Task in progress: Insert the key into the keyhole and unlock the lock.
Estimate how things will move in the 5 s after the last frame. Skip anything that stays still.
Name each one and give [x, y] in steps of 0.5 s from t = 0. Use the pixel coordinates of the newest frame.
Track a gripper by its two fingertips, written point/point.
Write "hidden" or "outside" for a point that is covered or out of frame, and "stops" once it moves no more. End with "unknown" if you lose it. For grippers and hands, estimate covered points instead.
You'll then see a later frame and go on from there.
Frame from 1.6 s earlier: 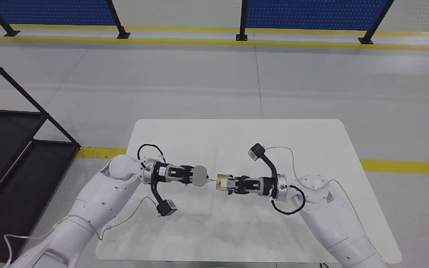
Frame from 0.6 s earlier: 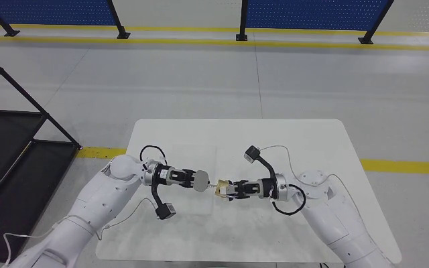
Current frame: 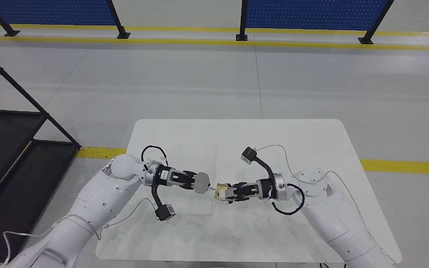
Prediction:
brass padlock: [223, 192] [222, 189] [222, 187] [222, 187] [223, 186] stops
robot's left gripper: [210, 186]/[210, 186] [211, 185]/[211, 185] [211, 182]/[211, 182] [212, 183]/[212, 183] [205, 174]/[208, 179] [198, 160]/[196, 198] [207, 153]/[204, 198] [207, 148]/[200, 194] [208, 157]/[204, 190] [212, 155]/[207, 189] [199, 171]/[196, 176]
robot's right gripper: [219, 196]/[219, 196] [217, 191]/[217, 191] [216, 189]/[216, 189] [216, 190]/[216, 190] [217, 187]/[218, 188] stops

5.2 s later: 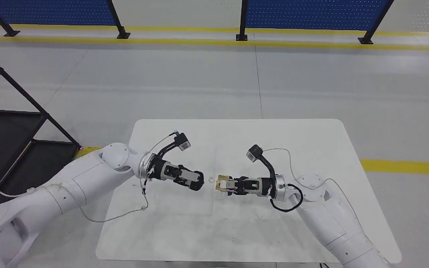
robot's left gripper: [203, 182]/[198, 176] [204, 185]/[199, 179] [206, 182]/[200, 176] [210, 179]/[209, 177] [212, 180]/[212, 179] [214, 180]/[214, 180] stops

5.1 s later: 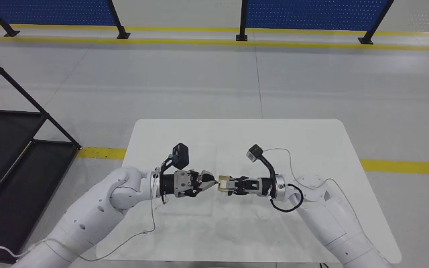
brass padlock: [227, 184] [227, 184] [227, 184] [227, 184] [227, 184] [228, 183] [231, 181] [244, 182] [248, 184] [243, 183] [239, 182]
small silver key: [218, 182] [218, 182] [218, 183] [218, 183] [218, 183] [217, 181] [221, 178] [236, 180] [241, 182] [241, 178] [241, 174]
robot's left gripper: [216, 181]/[216, 181] [216, 181]/[216, 181] [216, 182]/[216, 182] [216, 183]/[217, 183] [215, 180]/[216, 184] [168, 148]/[188, 181] stops
robot's right gripper: [219, 186]/[219, 186] [219, 186]/[219, 186] [219, 186]/[219, 186] [219, 186]/[219, 186] [219, 186]/[219, 186] [219, 186]/[219, 186] [224, 181]/[224, 182] [237, 183]/[237, 183] [242, 185]/[243, 186] [245, 180]/[245, 180] [241, 176]/[253, 182]

